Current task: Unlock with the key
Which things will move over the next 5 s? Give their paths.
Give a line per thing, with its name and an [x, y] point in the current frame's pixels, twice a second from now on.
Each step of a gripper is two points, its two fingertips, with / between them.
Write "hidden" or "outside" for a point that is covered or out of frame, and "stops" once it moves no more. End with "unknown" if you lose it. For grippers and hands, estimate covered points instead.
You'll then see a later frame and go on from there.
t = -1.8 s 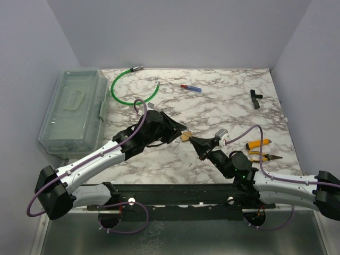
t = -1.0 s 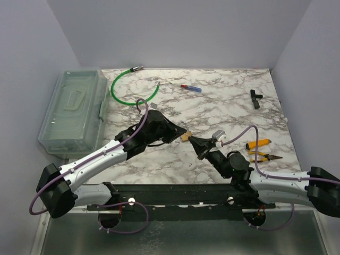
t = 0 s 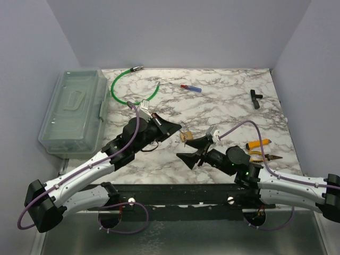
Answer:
small silver keys on a ring: [184, 138] [176, 136] [165, 140] [164, 141] [163, 142] [163, 144] [164, 146] [172, 143] [192, 128] [206, 134] [213, 146]
robot's left gripper: [180, 125]/[180, 125] [174, 125]/[174, 125] [165, 130]/[165, 130] [164, 133]/[164, 133] [163, 134]/[163, 134] [162, 134]/[162, 134] [162, 132]/[162, 133] [151, 126]/[164, 133] [154, 125]/[170, 126] [164, 128]/[181, 125] [175, 129]/[191, 127]
robot's right gripper: [177, 154]/[185, 142] [180, 147]/[186, 135] [170, 145]/[172, 135] [165, 146]/[165, 138] [161, 143]/[161, 138] [161, 144]/[160, 139] [160, 143]/[160, 143] [171, 142]/[171, 142] [194, 128]/[194, 128] [208, 135]/[208, 135] [213, 146]/[213, 146]

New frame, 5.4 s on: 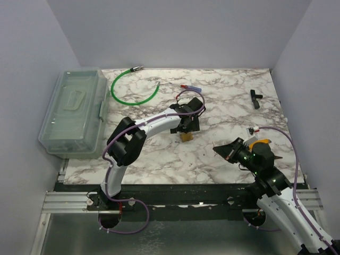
brass padlock: [185, 132] [185, 132] [185, 132] [185, 133] [184, 125] [175, 113] [167, 107] stops
small silver keys on a ring: [214, 148] [214, 150] [215, 152] [216, 153] [210, 149] [204, 146] [194, 142] [191, 141] [189, 139] [186, 139] [183, 140]
robot's left gripper: [177, 132]/[193, 130] [178, 135]/[192, 133] [180, 135]/[191, 135] [180, 135]/[191, 135] [182, 131]/[192, 129] [175, 119]/[185, 115] [165, 110]/[173, 105] stops
robot's right gripper: [214, 148]/[214, 148] [215, 149]/[215, 149] [216, 152]/[216, 152] [216, 153]/[216, 153] [212, 150]/[212, 150] [206, 144]/[206, 144] [195, 141]/[195, 141] [191, 138]/[191, 138] [190, 137]/[190, 137] [187, 137]/[187, 137] [184, 139]/[184, 139]

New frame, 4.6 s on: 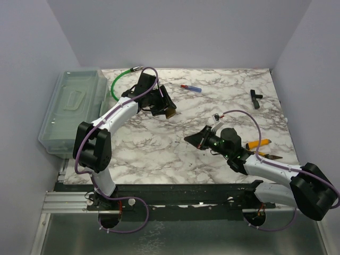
small silver keys on a ring: [185, 139] [182, 140] [179, 141] [176, 139] [174, 133] [173, 127] [173, 124] [174, 123] [174, 122] stops
robot's right gripper: [185, 138]/[185, 138] [183, 139]/[183, 139] [179, 140]/[179, 140] [177, 139]/[177, 139] [172, 130]/[172, 130] [173, 125]/[173, 125] [174, 124]/[174, 124] [175, 121]/[175, 121] [174, 121]/[174, 121] stops

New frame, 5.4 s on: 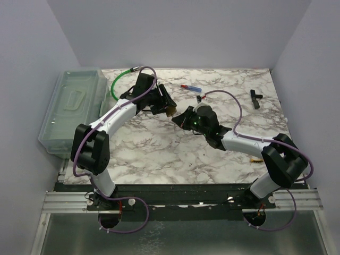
brass padlock: [168, 106] [168, 106] [167, 105] [166, 105] [166, 103] [172, 102] [179, 109] [181, 123] [182, 130] [183, 129] [185, 123]
small silver keys on a ring: [173, 119] [174, 118] [173, 117] [171, 116] [171, 113] [176, 113] [182, 121] [185, 135] [186, 142] [186, 142] [185, 139]
robot's left gripper: [167, 110]/[175, 105] [167, 109]/[175, 104] [166, 109]/[175, 103] [165, 110]/[173, 104] [166, 108]/[174, 102] [169, 102]/[176, 97] [178, 113]/[186, 109] [179, 129]/[187, 123] [182, 134]/[190, 129] [182, 133]/[190, 129] [184, 128]/[190, 126]
robot's right gripper: [174, 119]/[174, 119] [175, 117]/[175, 117] [174, 117]/[174, 117] [172, 116]/[172, 116] [172, 113]/[172, 113] [175, 107]/[175, 107] [184, 118]/[184, 118] [184, 133]/[184, 133] [186, 139]/[186, 139] [185, 139]/[185, 139] [183, 137]/[183, 137]

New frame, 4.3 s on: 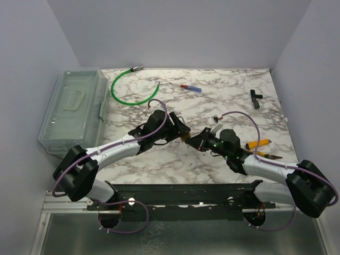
brass padlock: [183, 131] [184, 125] [186, 120] [184, 124] [183, 128] [182, 131] [180, 130] [179, 129] [179, 129] [179, 130] [185, 132]
small silver keys on a ring: [186, 143] [186, 140] [185, 138] [185, 139] [185, 140] [184, 142] [182, 140] [180, 140] [180, 139] [180, 140] [189, 140]
robot's left gripper: [182, 135]/[190, 130] [182, 131]/[190, 127] [184, 125]/[191, 123] [185, 123]/[192, 121] [185, 130]/[192, 126] [181, 132]/[188, 127] [180, 131]/[187, 125] [179, 130]/[186, 124] [178, 131]/[184, 124] [179, 131]/[184, 124] [180, 133]/[185, 126]
robot's right gripper: [186, 140]/[186, 140] [184, 138]/[184, 138] [182, 135]/[182, 135] [182, 134]/[184, 134] [185, 134]/[193, 132] [186, 131]/[194, 132] [185, 131]/[191, 131] [182, 130]/[187, 131] [180, 129]/[188, 131] [181, 128]/[184, 129] [186, 130]/[187, 130]

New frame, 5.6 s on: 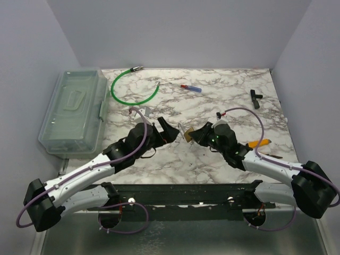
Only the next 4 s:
brass padlock: [186, 134] [180, 139] [179, 141] [180, 140] stops
small silver keys on a ring: [191, 143] [185, 147] [184, 150] [185, 151] stops
robot's left gripper: [163, 135]/[178, 130] [137, 109]/[157, 107] [137, 114]/[156, 115] [138, 115]/[157, 116] [138, 115]/[157, 116] [138, 115]/[157, 117] [139, 115]/[157, 117] [134, 114]/[154, 115] [133, 113]/[153, 114]
robot's right gripper: [190, 133]/[191, 134] [180, 140]/[181, 140] [182, 139]/[183, 140] [185, 140]/[186, 140] [185, 140]/[189, 142] [187, 135]/[198, 140] [196, 122]/[211, 124] [217, 117]/[232, 119] [219, 124]/[233, 127]

